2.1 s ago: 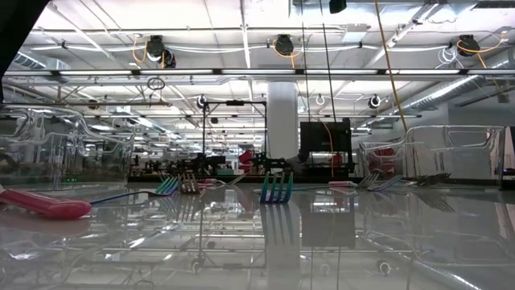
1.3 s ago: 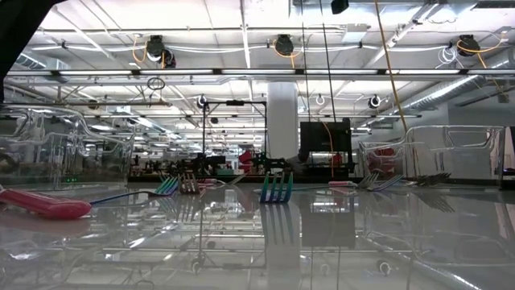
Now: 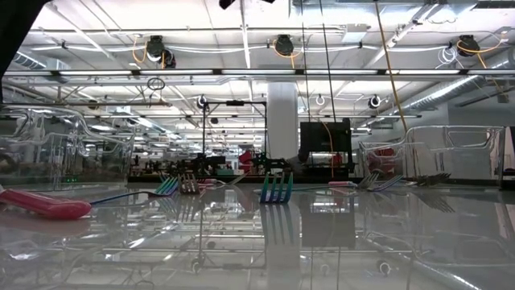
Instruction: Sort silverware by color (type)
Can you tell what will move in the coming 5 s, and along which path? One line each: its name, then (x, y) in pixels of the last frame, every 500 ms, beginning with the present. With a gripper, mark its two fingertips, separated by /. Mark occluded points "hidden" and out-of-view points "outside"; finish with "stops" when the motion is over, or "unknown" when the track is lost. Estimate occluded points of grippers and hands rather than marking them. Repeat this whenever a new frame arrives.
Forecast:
robot's left gripper: (272, 0)/outside (239, 10)/(239, 9) (234, 3)/(234, 3) (235, 0)/(235, 0) (236, 1)/outside (245, 7)/outside outside outside outside outside outside
robot's right gripper: outside outside outside/(334, 7) outside/(329, 8) outside (331, 0)/(331, 0) outside outside outside outside outside

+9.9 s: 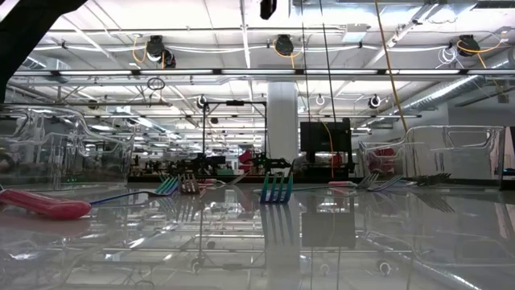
silver fork: hidden hidden hidden hidden hidden (394, 49) (407, 95) (405, 120) (417, 141) (424, 155) (425, 165)
robot's right gripper: outside outside outside outside outside (354, 38)/(354, 38) (370, 83)/(370, 83) (371, 107)/(371, 107) (383, 126)/(383, 127) (387, 135)/(388, 136) (387, 148)/(389, 149)

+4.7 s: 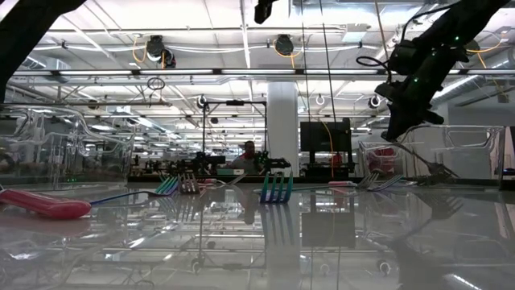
silver fork: (424, 162) (426, 167) (433, 179) stops
robot's left gripper: outside outside outside (265, 47)/(272, 38) (219, 83)/(228, 79) (213, 106)/(224, 105) (221, 118)/(232, 117) (226, 87)/(237, 85) (205, 51)/(210, 49) (169, 70)/(174, 70) (173, 126)/(181, 126)
robot's right gripper: (387, 140)/(388, 140) (387, 152)/(388, 153) (389, 154)/(395, 157) (378, 118)/(387, 124) (369, 81)/(377, 91) (364, 73)/(370, 84) (366, 60)/(368, 72) (370, 54)/(370, 67) (367, 59)/(368, 72) (360, 64)/(364, 75) (359, 69)/(366, 79)

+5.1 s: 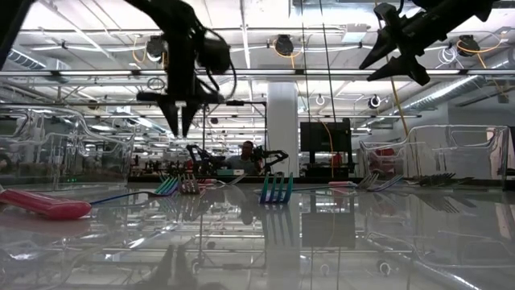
silver fork: (190, 184) (190, 184) (190, 184) (190, 184) (190, 184) (191, 158) (199, 101) (212, 49) (218, 39) (216, 41) (237, 30)
robot's left gripper: (177, 138)/(185, 138) (186, 166)/(200, 166) (185, 180)/(200, 180) (183, 185)/(191, 185) (185, 188)/(189, 188) (187, 163)/(187, 163) (209, 99)/(210, 99) (220, 49)/(220, 49) (222, 42)/(222, 42) (222, 43)/(222, 43) (251, 15)/(251, 15)
robot's right gripper: (359, 69)/(366, 79) (359, 67)/(365, 78) (360, 64)/(365, 76) (368, 58)/(370, 71) (370, 54)/(370, 67) (361, 51)/(363, 65) (339, 45)/(343, 59) (309, 15)/(311, 29) (297, 11)/(303, 24) (279, 5)/(284, 21) outside/(274, 6)

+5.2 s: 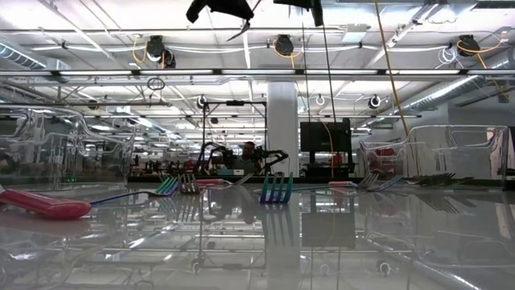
silver fork: (244, 26) (251, 29) (250, 29) (247, 31) (245, 34) (245, 35) (245, 34) (247, 34) (253, 33) (293, 23) (328, 15)
robot's left gripper: (251, 18)/(252, 18) (256, 20)/(257, 20) (254, 23)/(254, 23) (253, 24)/(253, 24) (248, 31)/(248, 31) (248, 31)/(248, 31) (248, 31)/(248, 31) (250, 30)/(251, 30) (243, 19)/(254, 8) (215, 6)/outside (214, 20)/(224, 10)
robot's right gripper: outside/(273, 1) outside outside outside/(265, 7) outside/(263, 3) outside/(263, 5) outside/(262, 3) (262, 2)/(263, 3) (266, 2)/(266, 2) outside outside

